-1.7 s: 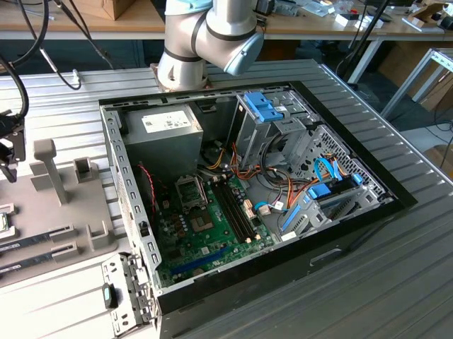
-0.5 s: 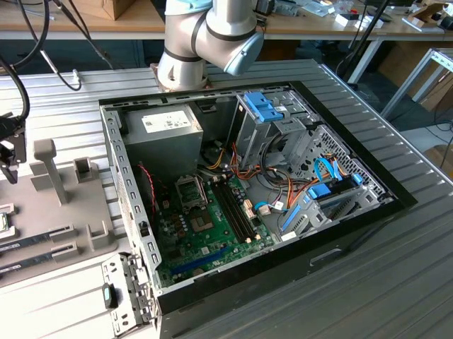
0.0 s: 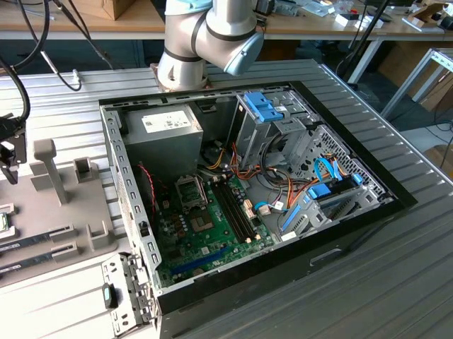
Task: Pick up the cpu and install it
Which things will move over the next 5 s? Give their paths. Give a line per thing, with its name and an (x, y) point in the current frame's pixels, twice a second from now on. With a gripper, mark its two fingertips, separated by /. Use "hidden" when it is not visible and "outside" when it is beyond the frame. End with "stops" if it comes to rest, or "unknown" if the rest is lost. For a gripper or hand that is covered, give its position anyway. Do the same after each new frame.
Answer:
gripper: (12, 179)/outside (13, 180)/outside (13, 180)/outside (14, 181)/outside (15, 182)/outside (15, 183)/outside (16, 184)/outside (16, 185)/outside (19, 189)/outside stops

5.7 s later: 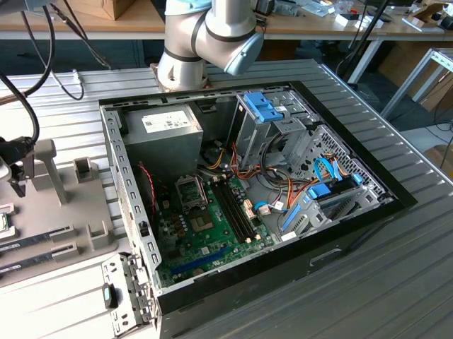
gripper: (20, 192)/outside (18, 193)/outside (16, 195)/outside (17, 196)/outside (18, 197)/outside (19, 198)/outside (19, 200)/outside (20, 201)/outside stops

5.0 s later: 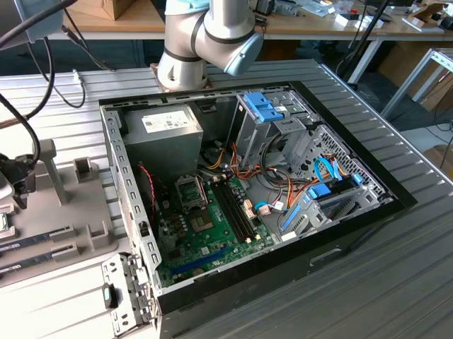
gripper: (22, 204)/outside (23, 205)/outside (23, 206)/outside (24, 207)/outside (25, 208)/outside (25, 209)/outside (26, 210)/outside (27, 211)/outside (28, 212)/outside stops

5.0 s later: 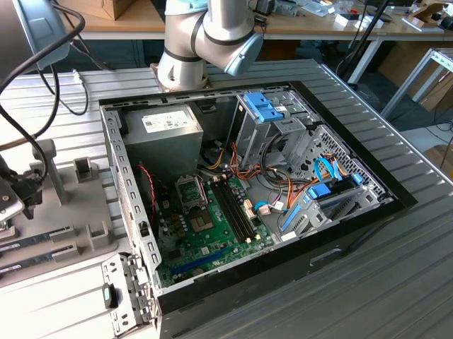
gripper: (29, 215)/outside (29, 216)/outside (30, 217)/outside (30, 217)/outside (31, 218)/outside (31, 218)/outside (31, 218)/outside (31, 216)/outside (28, 214)/outside (23, 216)/outside (16, 217)/outside

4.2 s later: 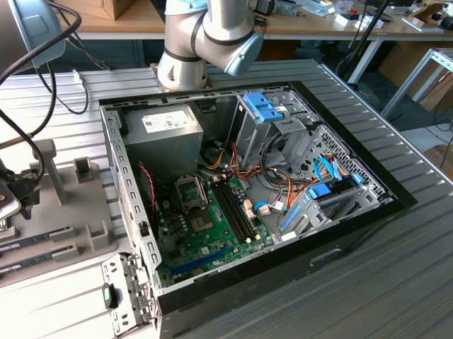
gripper: (27, 215)/outside (20, 216)/outside (14, 218)/outside (9, 219)/outside stops

